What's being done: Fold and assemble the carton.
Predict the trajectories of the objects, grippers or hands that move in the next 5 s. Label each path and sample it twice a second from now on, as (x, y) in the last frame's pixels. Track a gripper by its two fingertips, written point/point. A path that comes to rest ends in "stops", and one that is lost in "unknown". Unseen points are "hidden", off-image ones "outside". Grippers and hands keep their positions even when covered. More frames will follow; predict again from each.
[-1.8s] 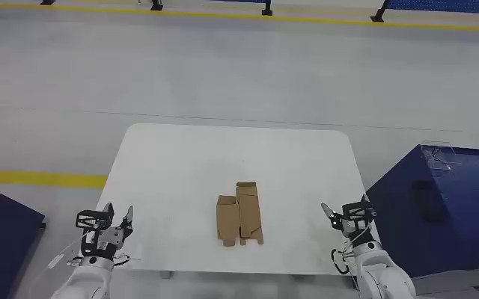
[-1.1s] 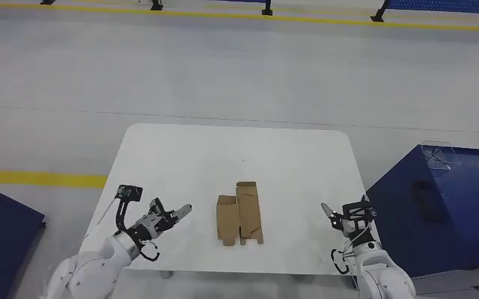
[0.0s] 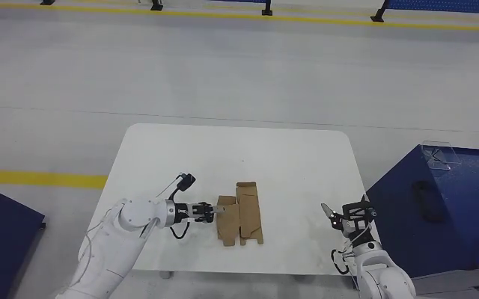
brown cardboard carton: (240, 215) (240, 215) (244, 215) (243, 215) (249, 224) (260, 225) (270, 227) (277, 216) (282, 201) (279, 194) (314, 189)
robot's left gripper: (214, 214)/(225, 208) (216, 220)/(227, 216) (227, 217)/(227, 217) (224, 215)/(224, 215) (227, 224)/(227, 224) (237, 224)/(237, 224) (236, 234)/(237, 228) (198, 218)/(198, 207) stops
robot's right gripper: (319, 206)/(363, 198) (319, 206)/(363, 198) (319, 206)/(363, 198) (314, 207)/(350, 198) (301, 208)/(291, 223) (284, 212)/(277, 223) (284, 224)/(284, 224) (291, 222)/(291, 222) (311, 195)/(311, 195) (303, 198)/(302, 198) (304, 195)/(304, 195)

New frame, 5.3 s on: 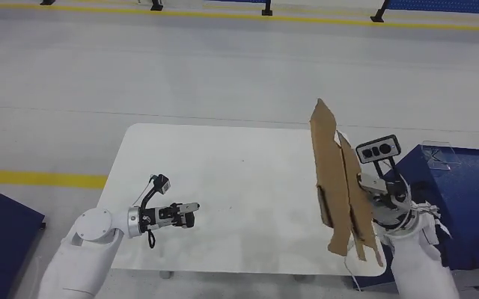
brown cardboard carton: (343, 185) (325, 168) (285, 174) (267, 183) (249, 193) (277, 184) (336, 163) (293, 196) (282, 207) (287, 198) (265, 194)
robot's right gripper: (356, 178)/(355, 178) (323, 182)/(323, 183) (285, 185)/(285, 185) (319, 159)/(318, 159) (273, 199)/(273, 199) (268, 197)/(267, 197) (324, 190)/(324, 188) (291, 216)/(292, 215) (291, 228)/(292, 227) (300, 184)/(300, 183) (293, 192)/(292, 192)

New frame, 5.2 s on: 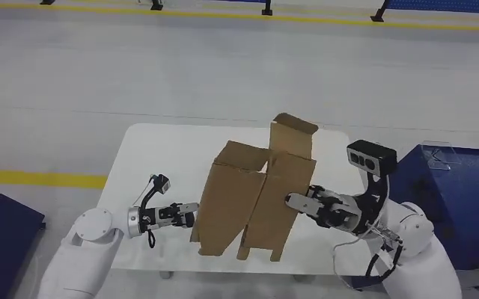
brown cardboard carton: (257, 193) (260, 192) (299, 142) (260, 170) (323, 111) (271, 163) (245, 212) (233, 226) (232, 223) (231, 218) (230, 216)
robot's left gripper: (196, 217)/(197, 205) (196, 217)/(197, 205) (196, 217)/(197, 205) (196, 217)/(197, 205) (196, 217)/(197, 205) (194, 215)/(194, 201) (178, 206)/(170, 181) (200, 228)/(199, 203) (214, 228)/(213, 219) (214, 220)/(214, 220) (212, 218)/(212, 218)
robot's right gripper: (285, 198)/(285, 198) (294, 197)/(293, 197) (314, 149)/(313, 150) (274, 188)/(274, 189) (326, 134)/(326, 135) (292, 164)/(292, 164) (264, 205)/(264, 206) (252, 220)/(252, 220) (250, 218)/(250, 218) (263, 196)/(256, 211) (269, 195)/(259, 216)

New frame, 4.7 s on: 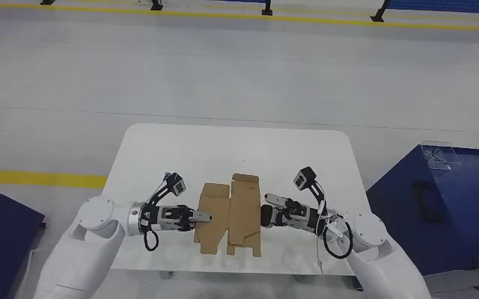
brown cardboard carton: (230, 215) (230, 216) (225, 238) (228, 231) (241, 213) (253, 198) (254, 199) (248, 206) (251, 214) (245, 209) (239, 210)
robot's left gripper: (212, 218)/(212, 218) (213, 219)/(213, 219) (203, 248)/(203, 248) (204, 242)/(204, 242) (202, 235)/(198, 241) (190, 214)/(196, 234) (197, 201)/(229, 236) (220, 211)/(246, 253) (235, 225)/(256, 277) (233, 220)/(255, 268) (220, 216)/(244, 258)
robot's right gripper: (268, 195)/(258, 215) (269, 192)/(259, 217) (268, 178)/(259, 203) (248, 198)/(247, 203) (263, 184)/(263, 184) (275, 177)/(275, 177) (274, 180)/(274, 180) (266, 185)/(266, 185) (248, 192)/(248, 192) stops

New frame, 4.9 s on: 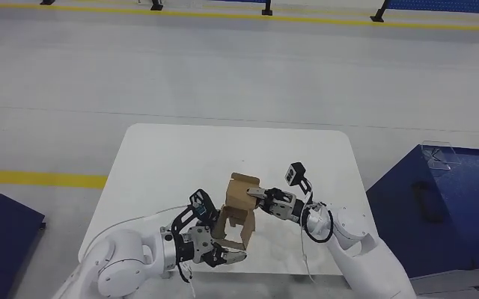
brown cardboard carton: (237, 215) (248, 191) (251, 177) (241, 176) (242, 174) (244, 178) (245, 182) (242, 185) (239, 188) (229, 191) (226, 189)
robot's left gripper: (223, 216)/(246, 260) (208, 209)/(234, 246) (204, 206)/(231, 243) (194, 174)/(232, 220) (182, 169)/(225, 212) (180, 164)/(229, 198) (183, 163)/(235, 198) (183, 165)/(238, 199) (205, 171)/(227, 185) (215, 177)/(216, 177) (214, 178)/(215, 179)
robot's right gripper: (246, 190)/(246, 190) (267, 163)/(266, 164) (274, 153)/(274, 153) (260, 155)/(260, 155) (264, 151)/(263, 152) (262, 153)/(262, 154) (255, 161)/(255, 161) (250, 166)/(249, 166) (248, 167)/(248, 168) (248, 167)/(244, 172) (287, 152)/(257, 187)

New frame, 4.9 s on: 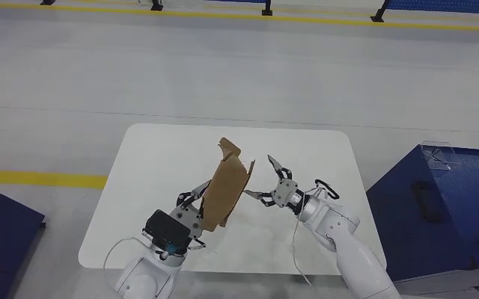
brown cardboard carton: (226, 188) (228, 191) (228, 190) (250, 218) (253, 216) (249, 204) (253, 211) (256, 218) (260, 219) (266, 210) (271, 202)
robot's left gripper: (214, 178)/(215, 179) (215, 179)/(215, 179) (209, 172)/(209, 172) (240, 212)/(240, 211) (239, 218)/(240, 217) (242, 215)/(242, 214) (244, 218)/(244, 218) (249, 224)/(249, 224) (250, 233)/(250, 233) (250, 236)/(250, 235) (234, 245)/(241, 209)
robot's right gripper: (271, 154)/(244, 191) (299, 147)/(267, 182) (323, 137)/(278, 177) (326, 143)/(277, 176) (326, 142)/(278, 176) (329, 144)/(289, 178) (315, 167)/(278, 204) (299, 179)/(265, 219) (281, 192)/(262, 214) (265, 210)/(265, 210) (276, 193)/(276, 193)

